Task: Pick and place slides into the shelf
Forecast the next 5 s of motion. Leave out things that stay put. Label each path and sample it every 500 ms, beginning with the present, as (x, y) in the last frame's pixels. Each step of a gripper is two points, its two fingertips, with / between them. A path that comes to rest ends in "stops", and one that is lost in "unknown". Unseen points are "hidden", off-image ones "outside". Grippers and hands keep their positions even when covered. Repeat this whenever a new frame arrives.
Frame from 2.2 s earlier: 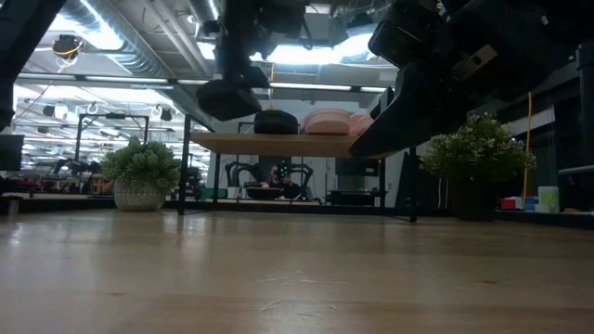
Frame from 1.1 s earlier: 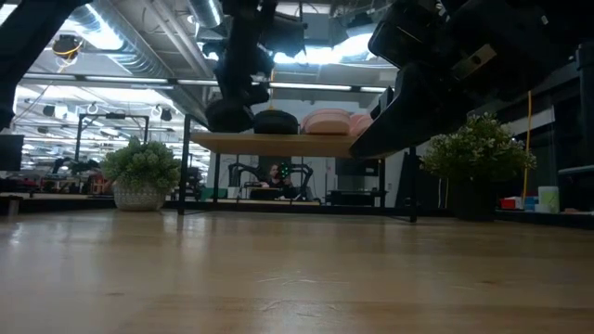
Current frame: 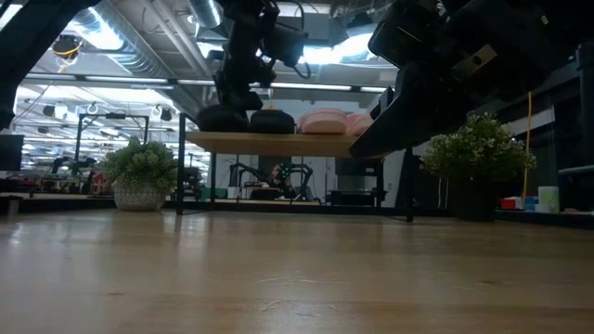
robot's left gripper: (222, 110)/(223, 111) (223, 108)/(224, 109) (224, 109)/(224, 110) (217, 104)/(220, 113) (221, 101)/(222, 109) (227, 100)/(225, 108) (231, 87)/(228, 94) (226, 69)/(226, 69) (246, 47)/(246, 47) (256, 80)/(256, 80) (250, 110)/(250, 110)
robot's right gripper: (347, 153)/(346, 154) (347, 153)/(346, 154) (347, 153)/(346, 154) (347, 153)/(346, 154) (347, 153)/(346, 154) (347, 153)/(346, 154) (348, 155)/(347, 156) (349, 156)/(348, 157) (346, 152)/(345, 153) (340, 140)/(339, 141) (341, 141)/(340, 143)

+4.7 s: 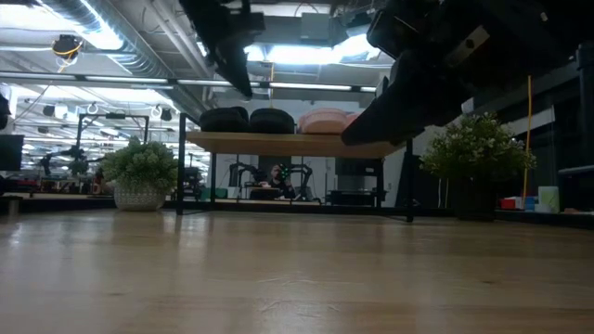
robot's left gripper: (250, 95)/(250, 95) (243, 117)/(243, 117) (246, 104)/(246, 104) (245, 30)/(245, 30) (205, 16)/(205, 16) (150, 9)/(150, 9) (148, 55)/(148, 55) (156, 71)/(156, 71) (148, 72)/(148, 72) stops
robot's right gripper: (339, 139)/(338, 140) (341, 141)/(340, 143) (342, 143)/(341, 145) (337, 135)/(336, 136) (319, 105)/(318, 107) (304, 50)/(303, 53) outside outside outside (491, 20)/(488, 21) (490, 47)/(488, 48)

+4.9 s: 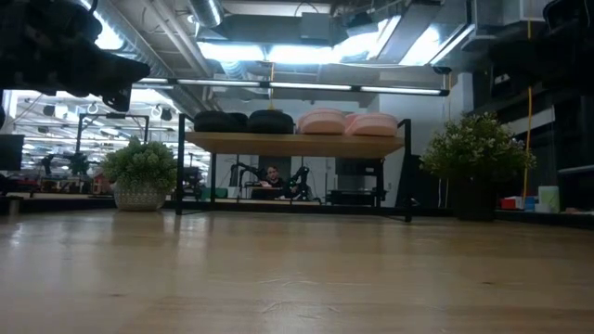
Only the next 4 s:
robot's right gripper: (490, 49)/(487, 50) (495, 44)/(492, 46) (495, 42)/(492, 44) (504, 42)/(500, 44) (491, 64)/(489, 65) (482, 76)/(480, 78) stops

